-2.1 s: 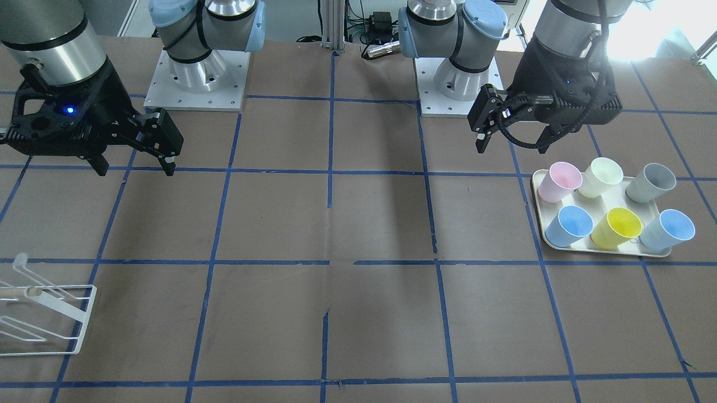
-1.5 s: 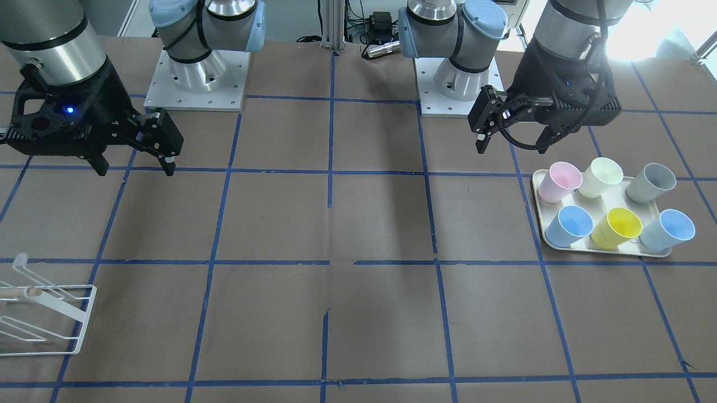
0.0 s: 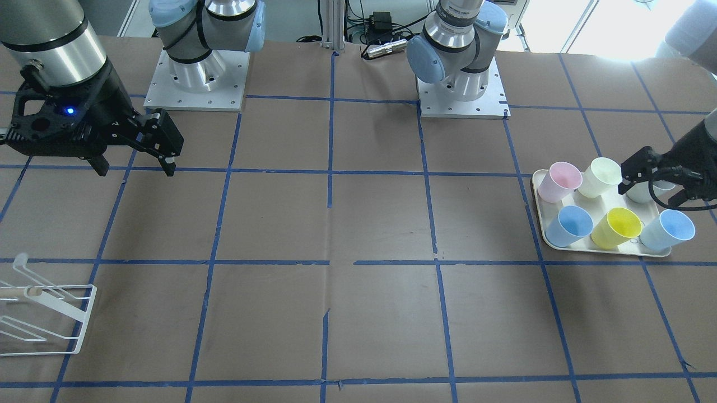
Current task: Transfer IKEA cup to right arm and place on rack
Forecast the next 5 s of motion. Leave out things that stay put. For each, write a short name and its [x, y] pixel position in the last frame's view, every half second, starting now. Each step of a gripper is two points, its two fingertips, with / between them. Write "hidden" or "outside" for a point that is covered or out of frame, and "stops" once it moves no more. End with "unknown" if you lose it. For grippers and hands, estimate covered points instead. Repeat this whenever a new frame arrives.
light blue cup: [668, 229] [668, 229] [668, 229] [668, 229] [668, 229] [667, 229] [666, 229] [685, 221] [674, 211] [590, 200] [443, 191]
robot's left gripper: [668, 205]/[621, 192] [687, 238]/[641, 222] [700, 242]/[656, 224] outside/[684, 219] [716, 237]/[678, 221] [700, 239]/[671, 226] [686, 238]/[678, 234] [692, 229]/[691, 228] outside [606, 216]/[604, 215] [460, 209]/[458, 208]
robot's right gripper: [169, 172]/[108, 171] [169, 172]/[108, 171] [169, 172]/[108, 171] [170, 172]/[108, 171] [170, 172]/[109, 171] [173, 172]/[113, 172] [175, 171]/[115, 172] [174, 171]/[114, 172] [167, 172]/[117, 175] [189, 141]/[160, 148] [222, 110]/[203, 118]

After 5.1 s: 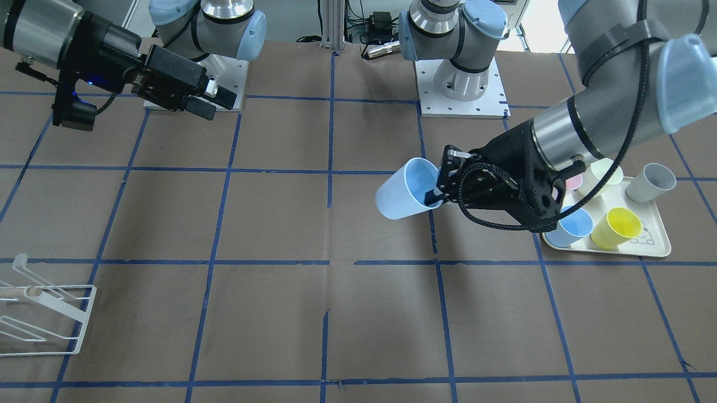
light blue cup: [407, 189] [343, 158] [321, 140] [305, 125] [294, 115] [294, 114] [294, 114] [294, 113] [293, 109] [288, 108] [256, 119]
robot's left gripper: [432, 203]/[431, 202] [356, 173]/[356, 172] [315, 141]/[315, 140] [306, 131]/[306, 131] [305, 128]/[305, 128] [305, 128]/[305, 127] [305, 129]/[305, 128] [304, 127]/[304, 126] [304, 123]/[304, 122] [305, 127]/[305, 114] [321, 137]/[322, 113]
robot's right gripper: [232, 104]/[214, 114] [253, 93]/[241, 107] [251, 111]/[250, 114] [258, 108]/[261, 91] [255, 112]/[260, 88] [247, 129]/[256, 102] [258, 129]/[264, 101] [284, 121]/[283, 96] [289, 119]/[288, 100] [285, 118]/[284, 100] [242, 129]/[246, 111]

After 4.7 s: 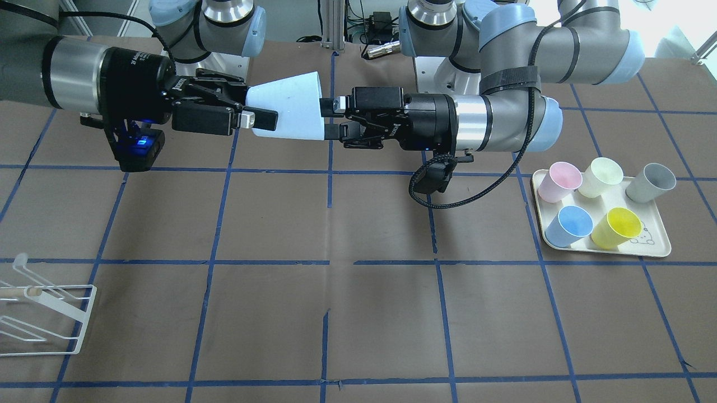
light blue cup: [287, 107] [233, 128] [179, 154] [124, 181] [62, 201] [13, 220] [4, 241] [7, 253] [15, 260] [22, 265] [28, 265]
robot's left gripper: [310, 130]/[310, 109] [340, 149]/[342, 126] [383, 182]/[369, 167] [435, 209]/[401, 203] [485, 194]/[433, 192] [503, 161]/[447, 160] [518, 157]/[462, 157] [526, 158]/[470, 159] [538, 160]/[481, 162] stops
robot's right gripper: [276, 121]/[277, 102] [221, 137]/[223, 121] [184, 168]/[171, 158] [137, 179]/[109, 173] [62, 197]/[23, 195] [1, 216]/outside outside [1, 246]/outside [19, 255]/outside [23, 263]/outside [13, 261]/outside

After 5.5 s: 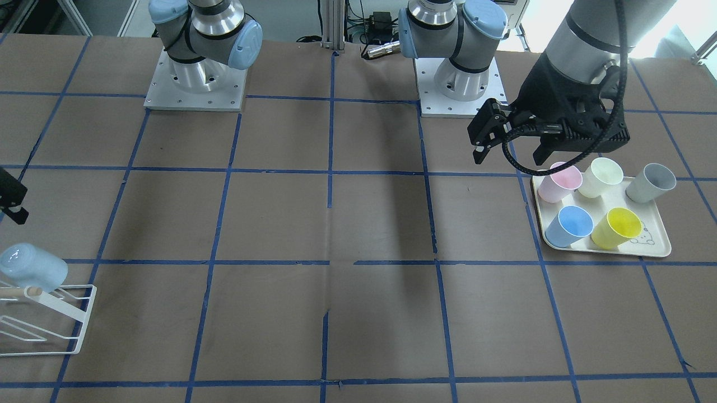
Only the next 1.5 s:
robot's right gripper: [20, 222]/outside [94, 187]/[29, 191] [173, 150]/[110, 156] [188, 143]/[125, 147]

